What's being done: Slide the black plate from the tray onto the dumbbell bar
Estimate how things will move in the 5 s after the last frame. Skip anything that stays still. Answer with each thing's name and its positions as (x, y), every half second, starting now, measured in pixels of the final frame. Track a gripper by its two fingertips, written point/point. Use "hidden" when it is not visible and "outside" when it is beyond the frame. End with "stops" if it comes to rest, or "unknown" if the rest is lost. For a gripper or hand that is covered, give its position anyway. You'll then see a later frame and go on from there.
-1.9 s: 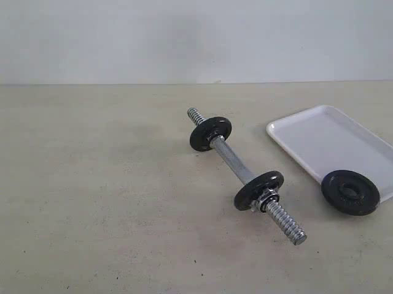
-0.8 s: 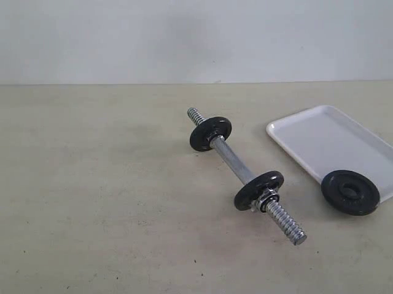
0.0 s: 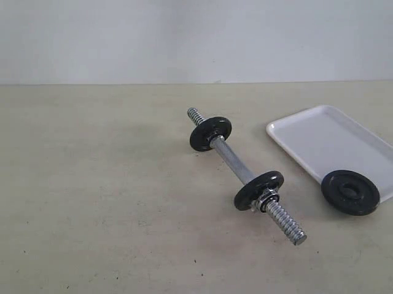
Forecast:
robot's left gripper: outside outside (68, 132)/(70, 130) (71, 97)/(72, 96) (104, 66)/(105, 65) (165, 92)/(167, 92) (234, 123)/(236, 123) (231, 102)/(233, 104) (191, 70)/(192, 73) (65, 130)/(68, 132) (198, 142)/(200, 143)
robot's right gripper: outside outside outside (387, 182)/(387, 182) (369, 159)/(369, 159) (378, 145)/(378, 145) (385, 150)/(385, 150) (387, 148)/(387, 148) (388, 144)/(388, 144) stops

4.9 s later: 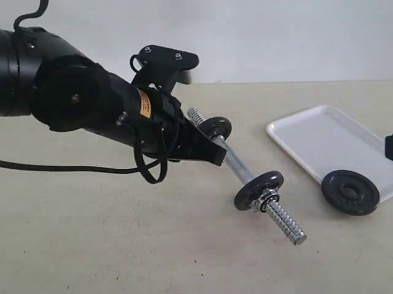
chrome dumbbell with black plates: (242, 171) (242, 171) (242, 171) (244, 171) (246, 170) (250, 170) (246, 172) (220, 169) (188, 170) (178, 179) (179, 186)
robot's left gripper: (194, 148)/(197, 149) (212, 122)/(215, 122) (204, 164)/(245, 143) (212, 164)/(249, 139) (228, 156)/(265, 131) (239, 168)/(267, 150) (248, 169)/(261, 163) (234, 173)/(247, 176) (183, 174)/(191, 183) (181, 180)/(189, 190) (182, 183)/(190, 194)
robot's right gripper: (389, 142)/(389, 142) (386, 145)/(387, 145) (386, 146)/(386, 146) (386, 146)/(386, 146) (385, 145)/(386, 145) (385, 145)/(386, 145) (385, 145)/(386, 145) (385, 145)/(386, 145) (384, 158)/(385, 158) outside (387, 195)/(387, 195)

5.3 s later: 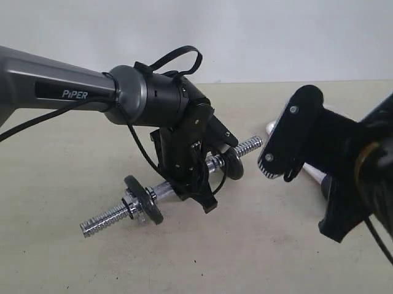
black weight plate: (350, 192) (350, 192) (350, 192) (350, 192) (350, 192) (350, 192) (350, 192) (350, 192) (350, 192) (349, 188) (347, 182)
robot's left gripper: (182, 182)/(189, 192) (183, 180)/(190, 191) (182, 179)/(189, 189) (181, 178)/(188, 188) (181, 178)/(188, 189) (180, 178)/(187, 189) (180, 178)/(187, 189) (179, 173)/(186, 184) stops
robot's right gripper: (351, 146)/(351, 146) (365, 214)/(365, 213) (355, 223)/(355, 223) (345, 230)/(345, 230) (346, 230)/(358, 209) (339, 223)/(357, 192) (331, 222)/(351, 188) (349, 219)/(370, 186) (348, 218)/(368, 185) (348, 218)/(368, 184) (351, 213)/(368, 179)

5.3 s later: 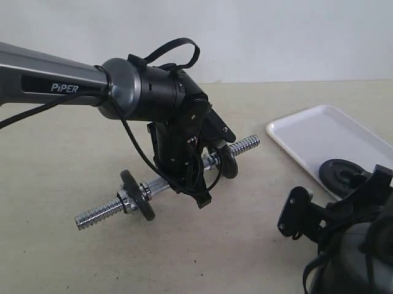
chrome dumbbell with black plates: (173, 181) (173, 181) (173, 181) (173, 181) (171, 183) (168, 184) (168, 186) (170, 189) (171, 189) (170, 190) (172, 194)
robot's left gripper: (178, 174)/(185, 184) (178, 174)/(185, 184) (178, 174)/(185, 184) (178, 174)/(185, 184) (176, 176)/(183, 187) (172, 178)/(179, 189) (173, 181)/(181, 192) (176, 184)/(183, 194) (176, 184)/(184, 195) (175, 186)/(183, 197) (178, 189)/(186, 200)
robot's right gripper: (350, 212)/(367, 178) (338, 203)/(357, 172) (345, 188)/(348, 184) (340, 162)/(341, 162) (342, 144)/(342, 144) (371, 167)/(371, 166) (351, 167)/(351, 167) (347, 141)/(348, 141) (351, 149)/(351, 149) (358, 173)/(358, 173) (354, 165)/(356, 164)

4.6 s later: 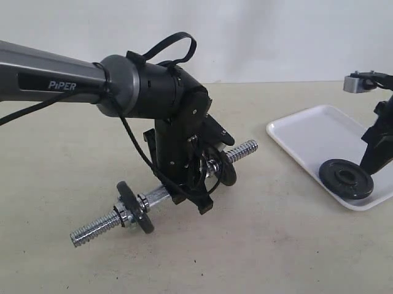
robot's right gripper: (362, 169)/(362, 169) (350, 165)/(359, 161) (338, 160)/(368, 151) (334, 163)/(370, 153) (308, 141)/(345, 145) (325, 157)/(363, 154) (330, 176)/(370, 169) (321, 181)/(359, 167) (321, 181)/(359, 166) (321, 188)/(358, 173) (321, 187)/(358, 172)

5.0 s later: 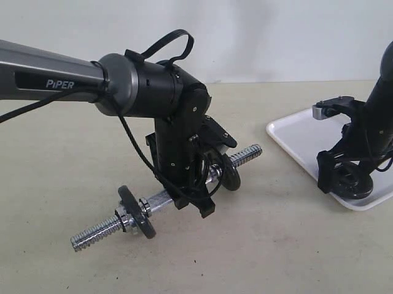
chrome dumbbell with black plates: (172, 195) (172, 195) (172, 195) (172, 195) (172, 195) (172, 195) (162, 192) (149, 188) (137, 184) (144, 193) (148, 191)
black weight plate: (346, 179) (346, 179) (346, 179) (347, 177) (352, 171) (356, 165) (335, 144) (307, 120) (279, 96) (271, 96) (265, 105)
robot's left gripper: (179, 190)/(187, 200) (179, 190)/(187, 200) (179, 190)/(187, 200) (179, 190)/(187, 200) (179, 190)/(187, 200) (179, 190)/(187, 200) (177, 187)/(185, 198) (162, 192)/(169, 205) (147, 172)/(156, 184) (137, 198)/(144, 212) (157, 181)/(164, 195)
robot's right gripper: (321, 187)/(358, 172) (322, 188)/(360, 172) (325, 187)/(357, 173) (325, 187)/(358, 174) (324, 187)/(358, 175) (333, 176)/(368, 161) (319, 150)/(352, 137) (283, 125)/(306, 115) (267, 99)/(282, 89) (268, 102)/(278, 83) (257, 113)/(262, 87)

